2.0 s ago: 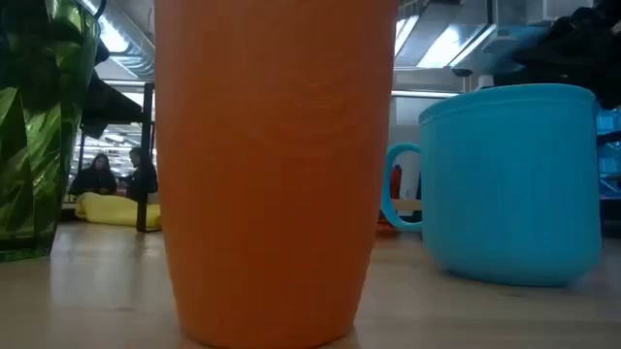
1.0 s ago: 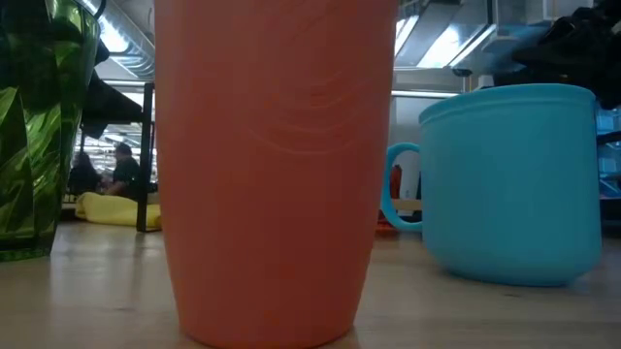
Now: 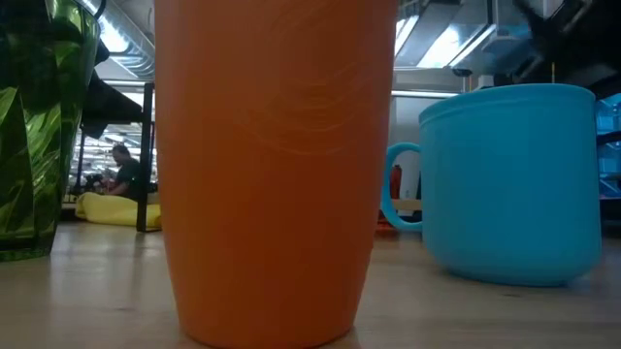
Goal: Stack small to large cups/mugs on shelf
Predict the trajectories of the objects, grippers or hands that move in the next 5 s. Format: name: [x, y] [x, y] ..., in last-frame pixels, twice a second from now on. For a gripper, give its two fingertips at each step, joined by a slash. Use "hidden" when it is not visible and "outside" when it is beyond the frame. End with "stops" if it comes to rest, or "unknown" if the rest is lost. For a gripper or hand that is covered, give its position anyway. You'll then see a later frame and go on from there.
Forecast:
robot's right gripper: outside/[498, 3] outside outside outside outside/[465, 17] outside outside outside outside [485, 10]/[466, 56] [447, 61]/[446, 98]

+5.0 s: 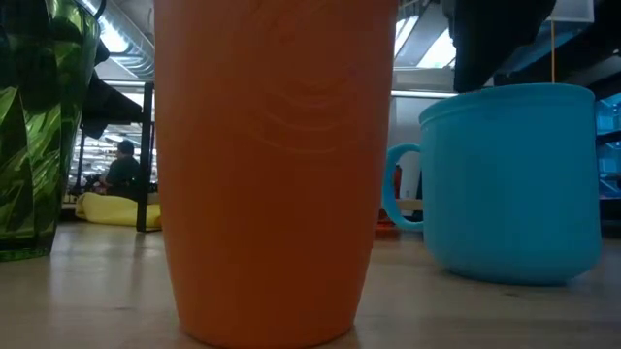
blue mug: [506, 184] [506, 184] [455, 147] [404, 111] [395, 121] [387, 132] [390, 142] [408, 151] [421, 157] stops
robot's right gripper: [447, 61]/[446, 98] [457, 127]/[459, 147] [456, 146]/[456, 148] [368, 79]/[369, 80] [348, 87]/[349, 87] [336, 133]/[338, 133] [363, 120]/[364, 121] [373, 136]/[374, 137] [388, 145]/[391, 145] [373, 137]/[374, 138] [415, 137]/[415, 138]

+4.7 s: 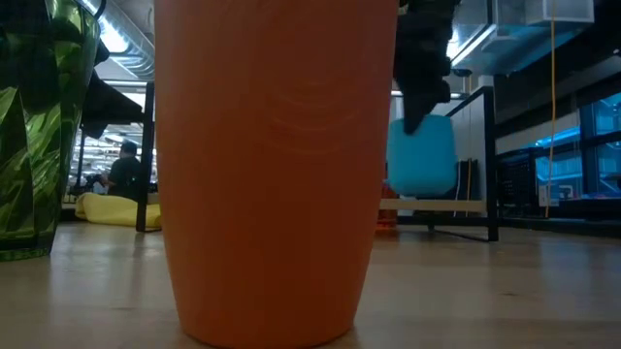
robot's right gripper: [399, 137]/[399, 138] [407, 135]/[407, 136] [411, 137]/[410, 138] [406, 138]/[402, 137] [404, 130]/[400, 129] [375, 107]/[384, 112] [374, 134]/[374, 134] [364, 155]/[364, 155] [369, 147]/[369, 147] [341, 120]/[347, 122] [405, 118]/[405, 118]

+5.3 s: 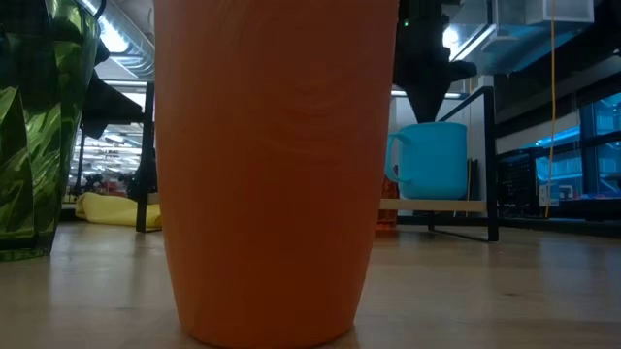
blue mug: [431, 161] [408, 163] [400, 164] [400, 164] [400, 164] [402, 164] [411, 164] [416, 163] stops
robot's right gripper: [411, 136]/[412, 136] [372, 149]/[373, 149] [389, 150]/[390, 150] [368, 120]/[369, 120] [337, 134]/[338, 134] [347, 155]/[348, 155] [370, 160]/[370, 160] [354, 158]/[354, 158] [356, 144]/[356, 144] [385, 143]/[385, 143] [404, 142]/[404, 142]

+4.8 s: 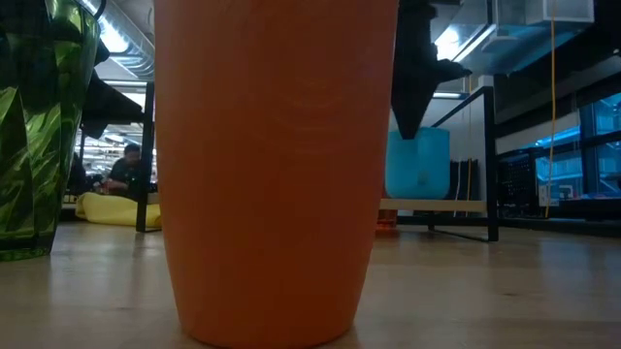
robot's right gripper: [396, 143]/[396, 143] [382, 141]/[383, 141] [400, 142]/[400, 142] [403, 142]/[403, 142] [405, 142]/[405, 142] [405, 142]/[406, 142] [376, 141]/[378, 141] outside/[226, 5] [309, 7]/[311, 12] outside outside

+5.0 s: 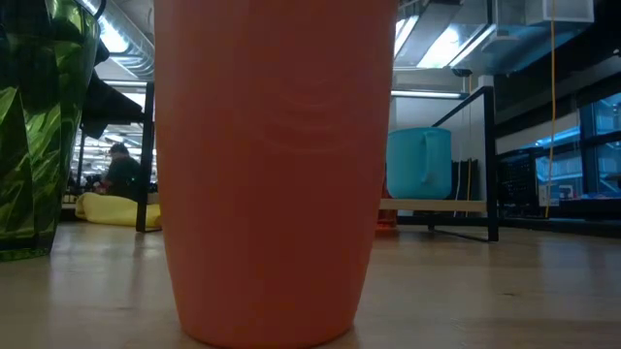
opaque orange cup: [274, 155] [274, 155] [274, 155] [274, 155] [288, 127] [311, 81] [326, 75] [325, 110] [328, 78] [351, 25] [372, 51]
robot's right gripper: outside outside/[317, 46] [298, 18]/[310, 60] [303, 43]/[316, 83] [301, 85]/[304, 91] [307, 35]/[307, 36] [330, 63]/[330, 63] [331, 99]/[332, 99] [330, 56]/[331, 56] [360, 18]/[361, 19] [394, 63]/[394, 63]

